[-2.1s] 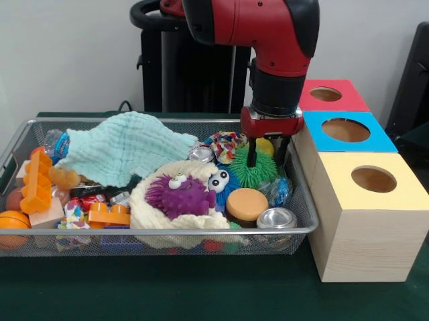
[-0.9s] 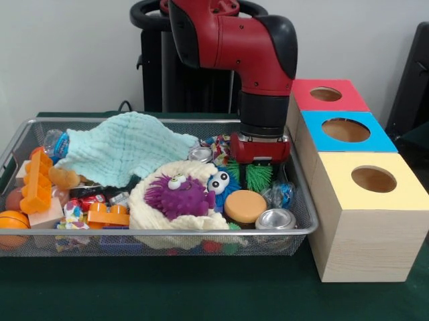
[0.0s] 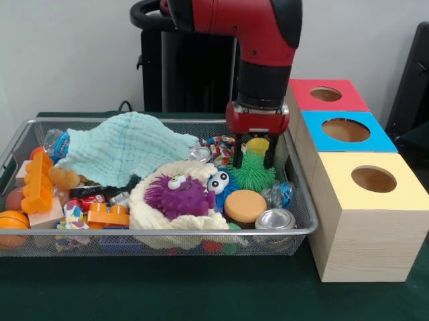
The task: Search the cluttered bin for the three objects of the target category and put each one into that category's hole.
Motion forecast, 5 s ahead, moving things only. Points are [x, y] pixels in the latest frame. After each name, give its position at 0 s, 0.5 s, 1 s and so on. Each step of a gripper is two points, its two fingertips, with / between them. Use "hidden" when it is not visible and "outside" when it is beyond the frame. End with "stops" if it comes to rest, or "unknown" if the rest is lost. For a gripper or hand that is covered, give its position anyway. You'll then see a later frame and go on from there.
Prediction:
crushed silver can: [276, 229] [276, 229] [276, 229] [277, 226] [282, 218] [286, 213] stops
gripper: [265, 156]/[243, 156] [281, 125]/[258, 125] [259, 148]/[234, 147] [227, 190]/[202, 189] [252, 200]/[228, 200] [259, 200]/[235, 200] [255, 202]/[230, 202] [251, 194]/[225, 194] [260, 164]/[233, 164] [271, 156]/[244, 156] [283, 177]/[255, 177]

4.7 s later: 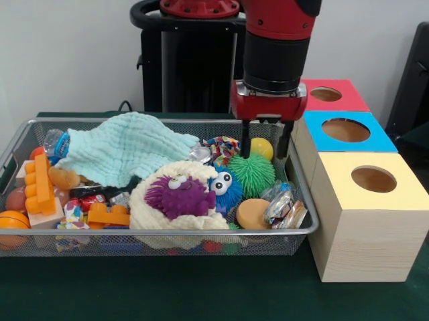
gripper: [274, 157]/[247, 157] [283, 179]/[256, 179] [280, 182]/[255, 181] [274, 181]/[250, 180] [269, 178]/[245, 177] [280, 167]/[256, 166] [300, 158]/[276, 157] [291, 161]/[268, 160] [269, 176]/[246, 175] [264, 180]/[241, 179] [271, 181]/[248, 180]

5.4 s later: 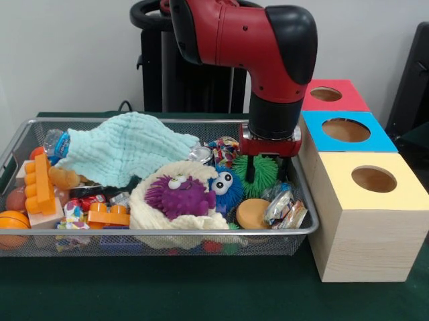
crushed clear plastic bottle: [277, 194] [277, 199] stops
gripper: [274, 181]/[251, 181] [271, 197]/[248, 197] [269, 205]/[247, 205] [269, 205]/[247, 205] [261, 207]/[261, 207] [261, 207]/[261, 207] [261, 206]/[261, 206] [264, 198]/[264, 198] [265, 181]/[265, 181] [268, 171]/[268, 171] [249, 205]/[249, 205]

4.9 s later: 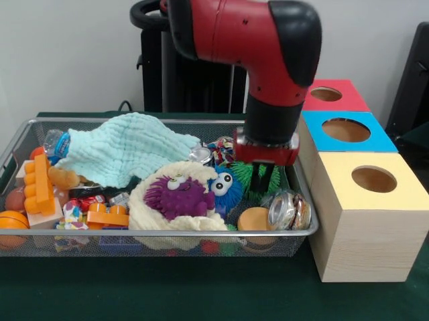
crushed clear plastic bottle: [276, 202] [276, 202] hidden hidden hidden [273, 204] [275, 196] [273, 192] [272, 189] [273, 183] [274, 184]
gripper: [256, 190]/[256, 190] [239, 228]/[239, 228] [238, 228]/[238, 228] [238, 228]/[233, 227] [238, 228]/[230, 227] [241, 224]/[230, 223] [265, 210]/[251, 209] [281, 205]/[260, 203] [272, 207]/[250, 205] [277, 192]/[255, 190] [288, 164]/[265, 163]

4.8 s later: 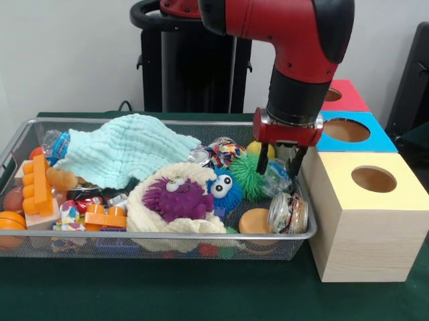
crushed clear plastic bottle: [276, 179] [273, 190] [270, 198] [270, 200] [272, 201] [274, 202] [274, 202] [274, 199] [278, 177] [289, 157] [295, 149]
gripper: [278, 191]/[255, 189] [288, 164]/[265, 163] [279, 183]/[257, 181] [275, 202]/[252, 201] [275, 207]/[252, 206] [278, 209]/[256, 208] [271, 208]/[261, 208] [271, 208]/[261, 208] [272, 198]/[262, 197] [280, 161]/[270, 160] [295, 149]/[285, 148]

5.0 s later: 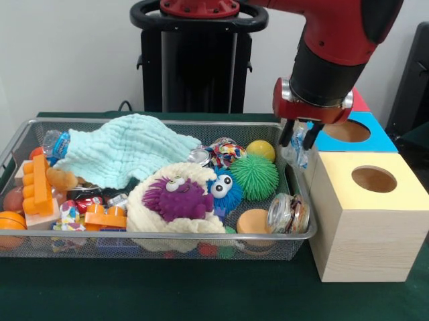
crushed clear plastic bottle: [296, 148] [297, 132] [319, 108] [357, 85] [355, 82] [341, 85] [338, 84] [346, 81] [347, 81] [345, 82] [347, 94]
gripper: [297, 146]/[286, 145] [292, 133]/[280, 132] [313, 101]/[300, 100] [358, 77]/[346, 76] [355, 72]/[343, 72] [336, 81]/[325, 80] [334, 79]/[324, 78] [344, 76]/[334, 75] [345, 75]/[335, 75] [344, 76]/[334, 75] [346, 90]/[336, 89]

